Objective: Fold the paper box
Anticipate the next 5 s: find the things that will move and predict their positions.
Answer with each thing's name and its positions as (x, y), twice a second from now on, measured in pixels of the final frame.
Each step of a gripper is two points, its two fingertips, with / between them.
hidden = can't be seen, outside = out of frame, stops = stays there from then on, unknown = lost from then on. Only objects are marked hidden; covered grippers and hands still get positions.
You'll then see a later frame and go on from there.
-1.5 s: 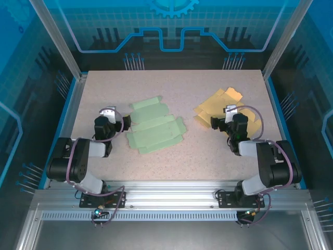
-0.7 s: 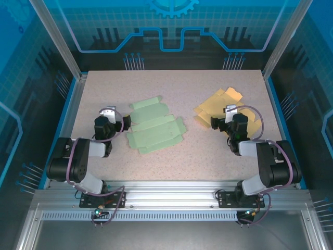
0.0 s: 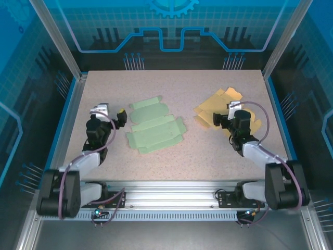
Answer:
green paper box: (155, 127) (155, 127) (155, 127) (155, 123) (156, 115) (156, 106) (160, 117) (166, 112) (164, 114) (163, 107) (158, 94)
robot's left gripper: (104, 110)/(122, 109) (112, 118)/(127, 113) (121, 133)/(135, 126) (123, 131)/(137, 124) (125, 117)/(140, 113) (142, 72)/(154, 86) (153, 84)/(155, 109) (163, 102)/(168, 124) (169, 99)/(170, 102) (154, 87)/(154, 87) (137, 80)/(137, 81)
robot's right gripper: (217, 113)/(236, 112) (203, 120)/(221, 122) (176, 129)/(190, 131) (174, 139)/(182, 140) (177, 133)/(177, 133) (182, 108)/(182, 108) (184, 100)/(184, 100) (187, 100)/(187, 99) (186, 100)/(187, 100) (187, 98)/(198, 89) (198, 102)/(211, 94)

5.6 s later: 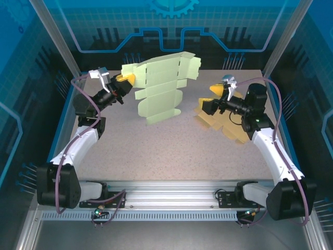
green paper box: (161, 84) (163, 87) (163, 88) (166, 88) (162, 105) (161, 107) (167, 110) (169, 113) (166, 115) (165, 115) (164, 116)
robot's left gripper: (133, 75)/(133, 75) (134, 77)/(134, 77) (133, 75)/(135, 80) (111, 58)/(129, 79) (141, 68)/(149, 90) (146, 80)/(148, 87) (151, 84)/(151, 84) (162, 93)/(162, 93) (163, 96)/(163, 96) (163, 100)/(163, 100) (162, 99)/(162, 100)
robot's right gripper: (200, 99)/(210, 88) (195, 80)/(202, 69) (190, 76)/(190, 76) (188, 87)/(188, 86) (181, 97)/(182, 96) (177, 97)/(177, 97) (177, 98)/(177, 96) (189, 108)/(197, 106) (203, 108)/(210, 108) (191, 115)/(195, 117) (183, 116)/(187, 118)

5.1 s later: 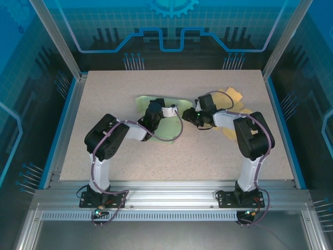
robot's right gripper: (183, 117)/(188, 119) (179, 113)/(182, 115) (174, 113)/(177, 115) (178, 115)/(183, 118) (195, 109)/(200, 112) (188, 96)/(191, 97) (185, 106)/(188, 107) (192, 108)/(195, 109) (188, 105)/(191, 106) (181, 111)/(184, 111) (177, 114)/(182, 114)

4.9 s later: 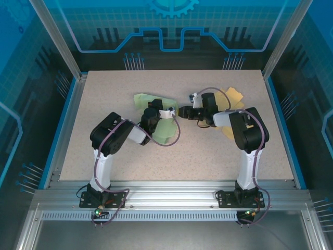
green paper box: (159, 116) (159, 116) (159, 116) (159, 116) (159, 115) (160, 115) (161, 114) (163, 113) (166, 112) (164, 112) (162, 111)
robot's left gripper: (160, 100)/(160, 100) (160, 100)/(160, 100) (160, 100)/(160, 100) (160, 100)/(160, 101) (161, 99)/(161, 100) (161, 100)/(161, 100) (162, 102)/(162, 102) (162, 105)/(162, 105) (165, 99)/(165, 100) (166, 97)/(167, 103) (161, 95)/(162, 98)

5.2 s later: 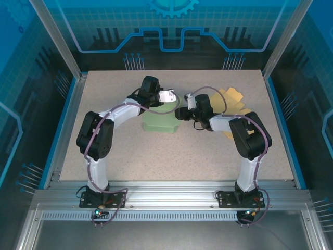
robot's right gripper: (175, 112)/(181, 110) (181, 105)/(187, 105) (184, 98)/(190, 99) (180, 101)/(185, 101) (176, 103)/(181, 103) (173, 105)/(178, 105) (171, 102)/(177, 103) (171, 101)/(179, 101) (172, 99)/(178, 99) (170, 98)/(177, 98) (174, 99)/(177, 98)

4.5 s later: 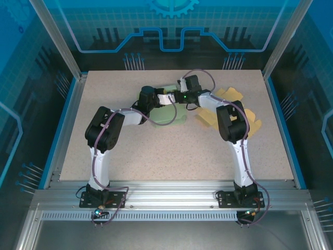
green paper box: (164, 105) (162, 104) (167, 114) (168, 118) (169, 116) (171, 118) stops
robot's left gripper: (164, 91)/(165, 92) (164, 91)/(164, 92) (168, 97)/(168, 97) (169, 98)/(169, 98) (171, 98)/(171, 98) (174, 102)/(175, 102) stops
robot's right gripper: (170, 98)/(177, 98) (174, 99)/(177, 98) (176, 108)/(182, 107) (176, 112)/(183, 110) (179, 114)/(184, 112) (182, 120)/(189, 119) (187, 125)/(196, 122) (199, 112)/(205, 112) (192, 110)/(199, 110) (188, 109)/(195, 107) (185, 112)/(193, 110)

